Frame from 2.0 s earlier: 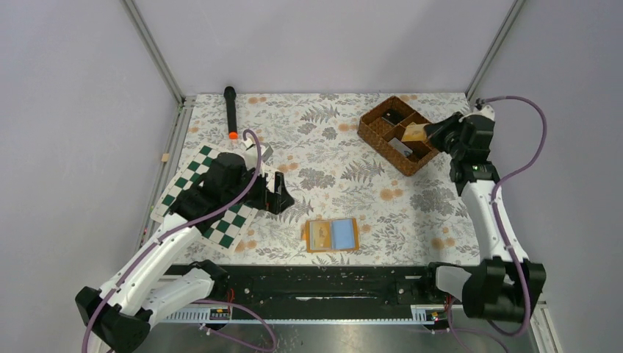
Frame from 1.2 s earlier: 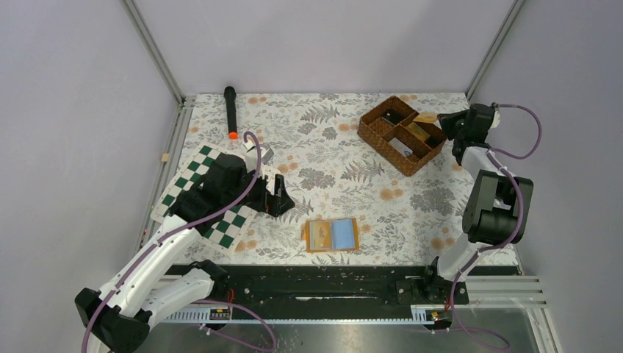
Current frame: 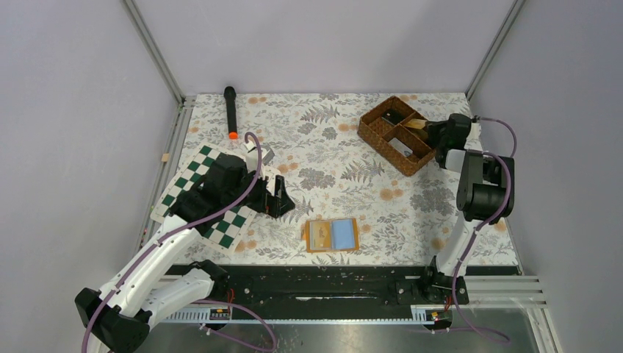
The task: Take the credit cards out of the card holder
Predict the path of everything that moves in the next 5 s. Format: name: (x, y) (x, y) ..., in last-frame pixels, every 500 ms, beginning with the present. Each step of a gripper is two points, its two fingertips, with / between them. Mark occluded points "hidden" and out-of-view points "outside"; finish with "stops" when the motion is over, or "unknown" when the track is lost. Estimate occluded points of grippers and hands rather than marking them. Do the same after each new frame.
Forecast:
robot's left gripper: (271, 195)/(294, 204) (272, 195)/(295, 205) (272, 196)/(295, 205) (273, 196)/(295, 205) (273, 196)/(295, 205) (272, 196)/(295, 205) (277, 198)/(296, 202) (312, 229)/(320, 229) (312, 232)/(315, 233) (309, 237)/(312, 237) (310, 237)/(311, 237)
robot's right gripper: (428, 122)/(428, 122) (425, 124)/(425, 124) (424, 120)/(425, 127) (425, 114)/(429, 121) (424, 121)/(428, 129) (424, 120)/(429, 128) (401, 116)/(408, 122) (346, 203)/(351, 205) (330, 224)/(334, 225) (328, 230)/(333, 232) (325, 230)/(330, 231)

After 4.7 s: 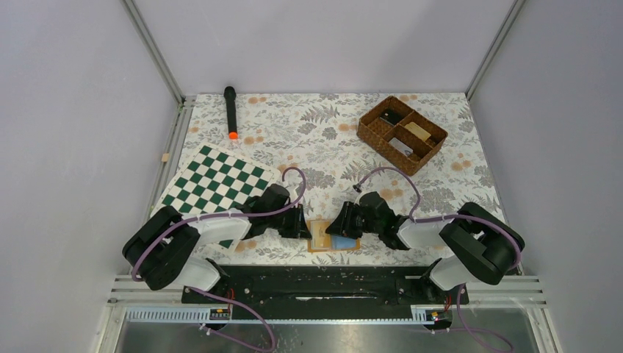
gold credit card: (320, 235) (321, 235) (321, 235) (320, 235) (320, 235) (320, 236) (320, 236) (322, 236) (326, 236) (335, 236) (341, 236)
robot's right gripper: (326, 230)/(330, 231) (326, 230)/(330, 231) (324, 231)/(327, 233) (324, 230)/(326, 232) (327, 231)/(331, 233) (328, 232)/(332, 234) (323, 231)/(326, 232) (326, 232)/(326, 232) (332, 233)/(332, 233) (343, 232)/(343, 232) (352, 230)/(352, 230)

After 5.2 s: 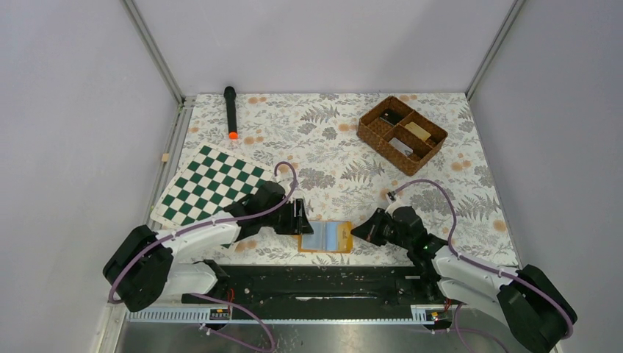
gold credit card: (344, 236) (345, 237) (346, 237) (346, 237) (346, 237) (344, 234) (345, 229) (350, 219) (352, 212) (344, 222) (332, 238)
robot's left gripper: (301, 231)/(312, 231) (312, 226)/(324, 227) (329, 235)/(333, 236) (336, 236)/(337, 236) (335, 238)/(336, 238) (335, 238)/(337, 238) (328, 236)/(333, 236) (337, 221)/(348, 222) (345, 219)/(349, 218) (345, 222)/(345, 222) (324, 245)/(325, 245)
robot's right gripper: (352, 231)/(352, 231) (353, 227)/(353, 227) (353, 230)/(361, 232) (351, 232)/(358, 234) (346, 231)/(352, 234) (348, 231)/(348, 231) (351, 225)/(351, 225) (357, 213)/(357, 213) (358, 209)/(358, 209) (353, 217)/(355, 218) (345, 221)/(347, 219)

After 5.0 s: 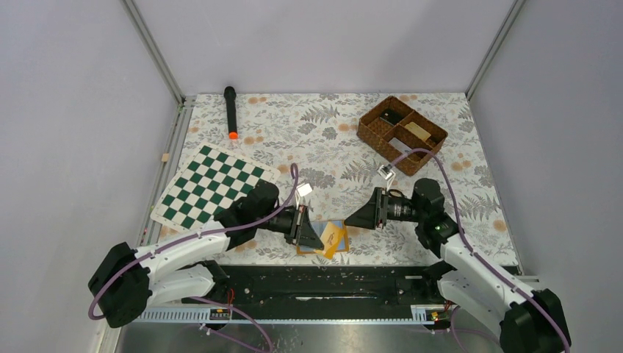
gold credit card: (331, 240) (331, 246) (331, 248) (332, 245) (349, 209) (383, 155) (417, 128) (418, 123) stops
robot's left gripper: (324, 246)/(324, 246) (324, 254)/(324, 254) (325, 256)/(325, 256) (326, 256)/(326, 256) (312, 236)/(326, 242) (278, 210)/(302, 220) (271, 212)/(295, 225) stops
robot's right gripper: (345, 221)/(347, 219) (341, 229)/(342, 228) (338, 240)/(338, 240) (337, 240)/(337, 240) (346, 212)/(346, 212) (395, 143)/(395, 143) (427, 122)/(427, 122) (427, 122)/(427, 122) (424, 125)/(424, 125) (423, 121)/(423, 121) (421, 118)/(421, 118)

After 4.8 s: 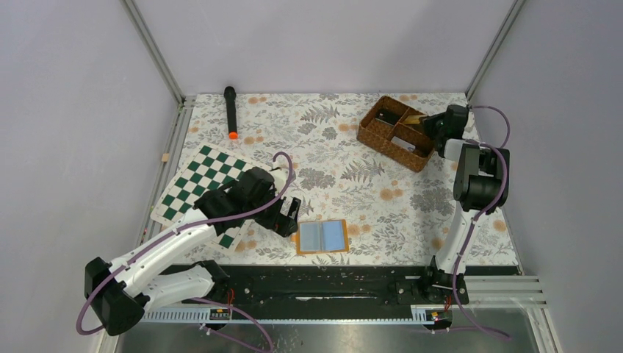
robot's left gripper: (274, 215)/(297, 228) (275, 216)/(298, 230) (275, 217)/(298, 230) (275, 217)/(298, 230) (275, 217)/(298, 230) (274, 216)/(298, 228) (283, 220)/(302, 224) (303, 235)/(314, 234) (298, 234)/(303, 233) stops
robot's right gripper: (421, 119)/(421, 119) (420, 116)/(420, 116) (417, 118)/(418, 120) (417, 114)/(421, 121) (419, 118)/(424, 125) (422, 118)/(428, 126) (397, 138)/(404, 144) (345, 215)/(353, 218) (320, 229)/(333, 229) (314, 233)/(324, 233) (318, 236)/(326, 236)

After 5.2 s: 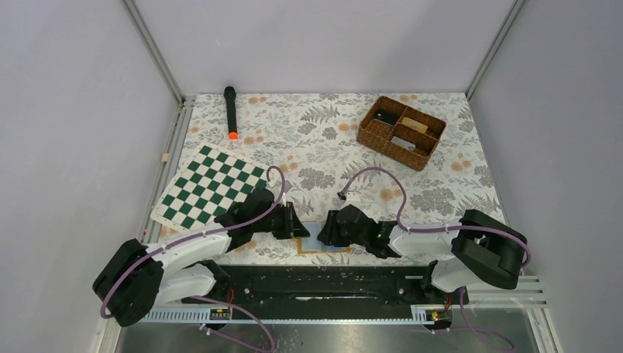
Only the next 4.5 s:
robot's left gripper: (307, 234)/(309, 234) (304, 238)/(304, 238) (304, 239)/(304, 239) (302, 240)/(303, 240) (298, 241)/(303, 240) (301, 240)/(302, 240) (299, 238)/(302, 237) (295, 236)/(302, 235) (290, 234)/(299, 233) (279, 234)/(291, 233)
robot's right gripper: (318, 236)/(326, 236) (319, 237)/(328, 236) (312, 237)/(323, 235) (321, 238)/(321, 238) (323, 239)/(323, 239) (324, 238)/(324, 238) (323, 237)/(323, 237) (323, 235)/(328, 236) (328, 235)/(335, 236) (332, 234)/(337, 235)

